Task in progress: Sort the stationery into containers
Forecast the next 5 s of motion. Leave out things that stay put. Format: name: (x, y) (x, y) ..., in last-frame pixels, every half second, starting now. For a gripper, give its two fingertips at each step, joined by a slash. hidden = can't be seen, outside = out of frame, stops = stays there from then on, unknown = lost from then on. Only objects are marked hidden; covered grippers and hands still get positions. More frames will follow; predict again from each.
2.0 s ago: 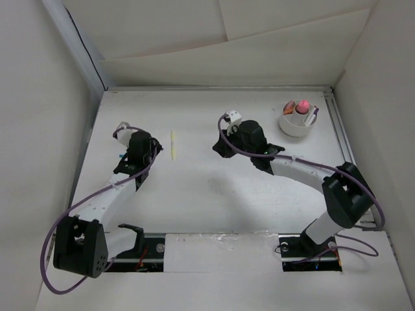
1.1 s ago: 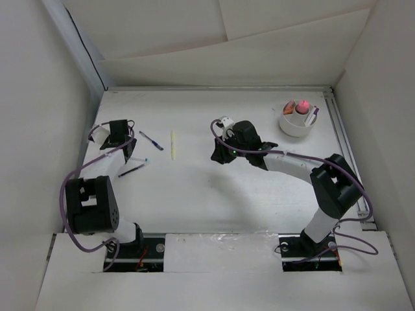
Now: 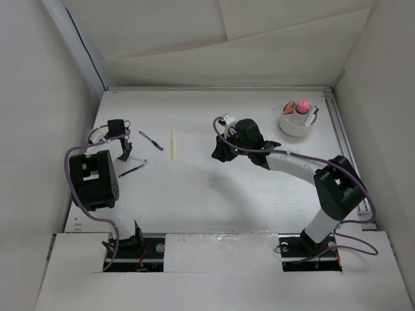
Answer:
white marker with blue cap: (134, 158) (135, 154) (143, 136) (167, 137) (179, 143) (189, 149) (196, 154) (196, 153) (199, 151) (207, 147) (245, 133)
left gripper: (132, 145)/(125, 161) (130, 149)/(126, 157) (138, 130)/(135, 134) (163, 129)/(161, 132) (177, 133)/(176, 136) (189, 139)/(187, 141) (198, 142)/(196, 144) (198, 141)/(196, 143) (198, 140)/(197, 143) (199, 140)/(197, 143) (205, 144)/(204, 147)
right gripper: (212, 155)/(223, 161) (212, 155)/(223, 161) (214, 150)/(228, 157) (216, 150)/(233, 157) (208, 145)/(227, 151) (200, 140)/(218, 145) (193, 136)/(211, 140) (192, 135)/(209, 139) (195, 134)/(206, 137) (202, 131)/(209, 134) (244, 117)/(248, 121)

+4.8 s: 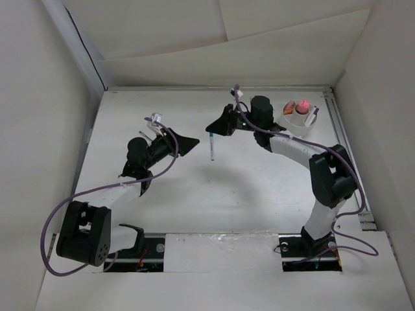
white marker with blue cap: (211, 145) (289, 117) (317, 113) (318, 114) (315, 114) (312, 115) stops
left gripper: (199, 140)/(198, 143) (213, 150)/(211, 152) (217, 154)/(215, 157) (210, 151)/(208, 155) (198, 145)/(197, 151) (186, 139)/(185, 148) (170, 132)/(167, 143) (157, 125)/(148, 139) (156, 130)/(144, 144) (155, 131)/(144, 144) (153, 138)/(148, 144)
right gripper: (206, 129)/(211, 132) (294, 102)/(296, 107) (323, 100)/(326, 105) (308, 108)/(313, 114) (279, 118)/(285, 127) (250, 127)/(258, 140) (231, 141)/(241, 153) (224, 150)/(234, 159) (222, 152)/(232, 161) stops

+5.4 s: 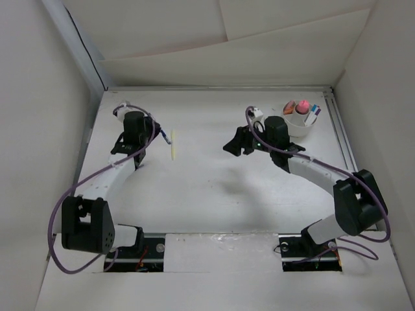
blue pen: (162, 132) (187, 141) (203, 149) (208, 153) (235, 134) (290, 114) (307, 113) (304, 122) stops
left gripper: (161, 128)/(159, 131) (187, 137)/(186, 140) (205, 144)/(204, 147) (210, 148)/(209, 151) (211, 146)/(210, 149) (209, 149)/(208, 151) (206, 149)/(203, 152) (194, 149)/(191, 156) (183, 153)/(174, 156) (181, 150)/(167, 158) (180, 149)/(164, 159)
right gripper: (223, 148)/(237, 155) (215, 142)/(232, 149) (209, 138)/(224, 143) (206, 136)/(213, 139) (235, 117)/(240, 120) (294, 105)/(297, 108) (308, 107)/(311, 110) (299, 106)/(307, 110) (290, 99)/(305, 104) (258, 119)/(269, 130) (245, 129)/(253, 143)

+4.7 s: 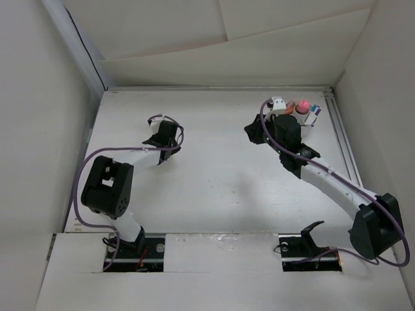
yellow highlighter: (173, 145) (173, 145) hidden (198, 138) (211, 145) (221, 149) (224, 149) (246, 140) (291, 119) (301, 117) (306, 118)
left gripper: (180, 148)/(164, 159) (180, 150)/(165, 159) (181, 152)/(175, 155) (195, 149)/(193, 152) (209, 158)/(207, 160) (217, 162)/(215, 164) (218, 162)/(216, 165) (221, 161)/(219, 164) (220, 159)/(218, 163) (220, 160)/(218, 163) (217, 158)/(215, 162)
right gripper: (244, 128)/(253, 142) (245, 130)/(254, 143) (240, 134)/(249, 146) (225, 142)/(236, 151) (216, 140)/(230, 148) (218, 136)/(230, 142) (220, 132)/(228, 136) (244, 121)/(250, 125) (299, 99)/(302, 106) (307, 100)/(310, 105) (308, 101)/(313, 105)

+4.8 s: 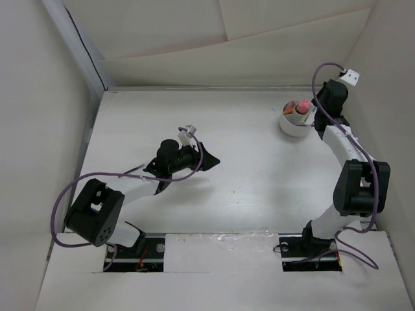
yellow highlighter: (307, 115) (304, 122) (302, 126) stops
left gripper: (220, 160)/(219, 163) (212, 155)/(208, 159) (191, 151)/(187, 160) (158, 148)/(151, 165) (148, 151)/(142, 171) (147, 156)/(141, 176) (145, 159)/(140, 179) (147, 158)/(140, 173) (147, 154)/(138, 167) (143, 145)/(132, 161) (144, 142)/(130, 158)
right gripper: (313, 101)/(316, 105) (301, 101)/(309, 106) (280, 111)/(291, 117) (248, 131)/(257, 141) (237, 138)/(247, 149) stops

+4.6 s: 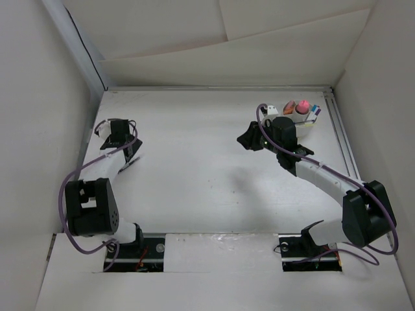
dark purple pen: (130, 164) (129, 164) (129, 163) (129, 163) (129, 162) (128, 162) (128, 162) (130, 161) (135, 159) stops
left gripper: (142, 142)/(130, 159) (144, 143)/(130, 158) (146, 143)/(130, 157) (148, 144)/(130, 156) (151, 144)/(130, 155) (153, 145)/(130, 154) (151, 147)/(131, 154) (146, 149)/(133, 153) (140, 150)/(135, 151) (145, 145)/(135, 147) (150, 136)/(130, 142)

